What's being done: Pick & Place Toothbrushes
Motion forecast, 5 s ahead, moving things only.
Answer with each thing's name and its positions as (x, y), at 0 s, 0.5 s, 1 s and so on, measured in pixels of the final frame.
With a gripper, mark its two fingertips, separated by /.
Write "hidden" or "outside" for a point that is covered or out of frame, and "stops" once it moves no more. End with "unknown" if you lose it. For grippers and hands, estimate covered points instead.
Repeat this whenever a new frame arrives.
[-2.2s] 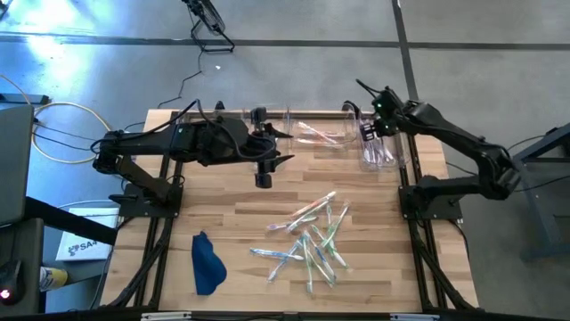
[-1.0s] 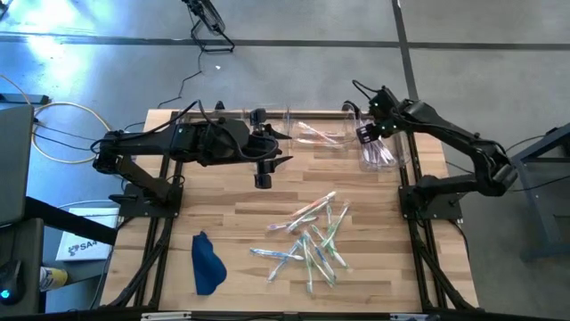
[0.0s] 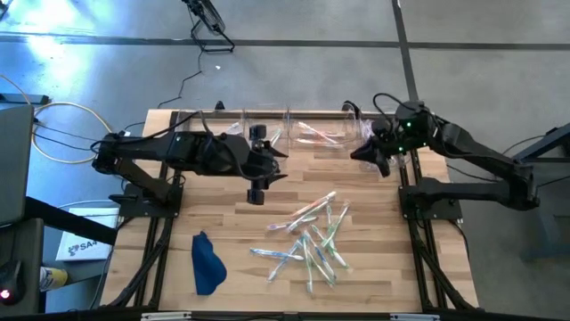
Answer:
wrapped green toothbrush: (335, 227) (335, 227) (335, 227) (335, 227) (335, 227) (335, 227) (335, 227) (335, 227) (337, 226) (339, 221) (354, 197)
robot's right gripper: (350, 157)/(350, 156) (347, 187)/(347, 185) (343, 199)/(343, 197) (344, 212)/(342, 205) (348, 220)/(344, 209) (352, 225)/(348, 214) (346, 225)/(343, 215) (342, 228)/(338, 218) (341, 224)/(340, 220) (350, 226)/(349, 225) (351, 213)/(350, 212)

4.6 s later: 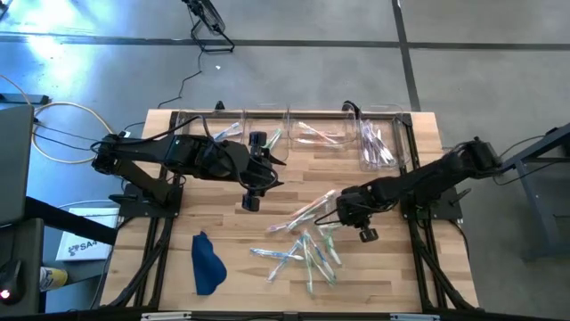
wrapped green toothbrush: (339, 220) (358, 192) (350, 175) (343, 158) (339, 156) (336, 156) (336, 156) (336, 155) (336, 154) (323, 140) (301, 121)
robot's left gripper: (286, 165)/(284, 182) (297, 142)/(298, 160) (322, 136)/(321, 154) (338, 140)/(336, 159) (346, 142)/(345, 160) (345, 145)/(344, 161) (345, 152)/(344, 156) (344, 155)/(344, 156) (343, 155)/(343, 156) (329, 142)/(329, 143) (308, 121)/(308, 121)
robot's right gripper: (351, 225)/(351, 223) (348, 205)/(348, 204) (340, 165)/(341, 164) (336, 163)/(336, 162) (331, 166)/(331, 164) (332, 162)/(332, 161) (332, 161)/(332, 160) (332, 161)/(332, 160) (331, 166)/(333, 155) (341, 164)/(345, 148) (345, 172)/(348, 159)

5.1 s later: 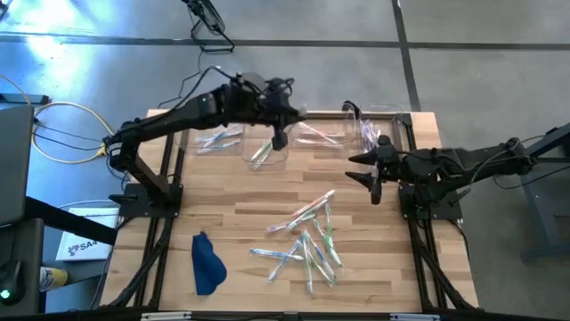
wrapped green toothbrush: (297, 117) (279, 116) (271, 121) (269, 130) (267, 140) (266, 145) (265, 147) stops
robot's left gripper: (305, 115)/(305, 116) (283, 107)/(283, 107) (278, 115)/(279, 116) (278, 124)/(278, 124) (273, 131)/(273, 131) (273, 133)/(274, 133) (271, 131)/(275, 134) (271, 131)/(275, 134) (271, 131)/(275, 134) (278, 128)/(281, 132) (285, 116)/(288, 122)
robot's right gripper: (346, 173)/(348, 160) (344, 178)/(346, 167) (340, 188)/(341, 178) stops

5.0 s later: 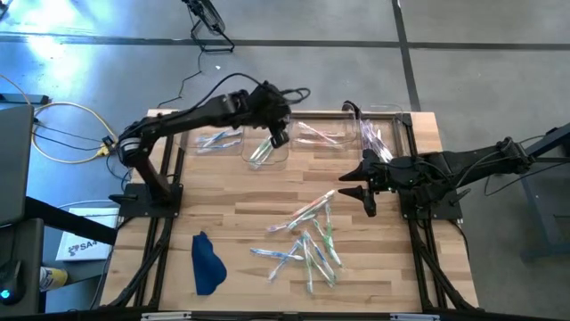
robot's left gripper: (285, 116)/(288, 122) (305, 141)/(304, 150) (303, 164)/(301, 173) (305, 166)/(303, 175) (270, 181)/(268, 190) (266, 188)/(264, 196) stops
robot's right gripper: (338, 191)/(339, 180) (338, 191)/(339, 180) (338, 191)/(339, 180) (338, 190)/(339, 180) (338, 190)/(339, 180) (331, 196)/(332, 185) (325, 201)/(327, 191) (330, 200)/(330, 190) (327, 198)/(326, 192) stops

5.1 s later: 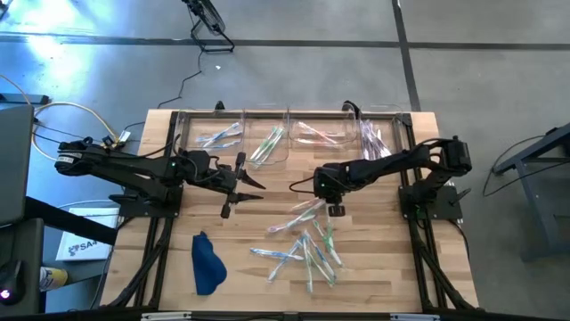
wrapped orange toothbrush: (314, 202) (314, 196) (323, 178) (329, 152) (325, 136) stops
robot's right gripper: (325, 198)/(324, 195) (325, 196)/(325, 196) (323, 183)/(323, 183) (332, 147)/(332, 147) (339, 134)/(339, 133) (338, 131)/(338, 131) (335, 131)/(337, 127) (326, 134)/(328, 130) (333, 158)/(333, 158) (326, 184)/(326, 184) (329, 193)/(329, 193)

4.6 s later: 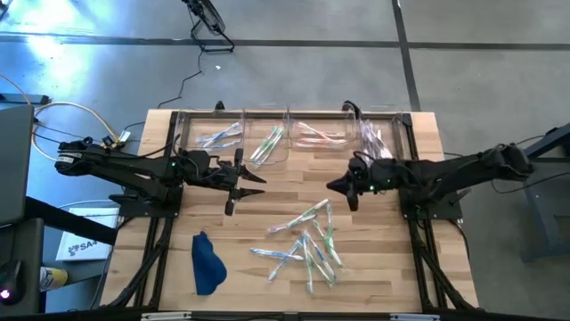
robot's right gripper: (327, 186)/(327, 186) (329, 198)/(329, 198) (329, 188)/(329, 188) (330, 198)/(330, 198) (328, 201)/(328, 201) (330, 216)/(330, 216) (333, 220)/(333, 220) (330, 223)/(337, 223) (327, 223)/(334, 223) (332, 225)/(336, 224) (336, 224)/(336, 223)

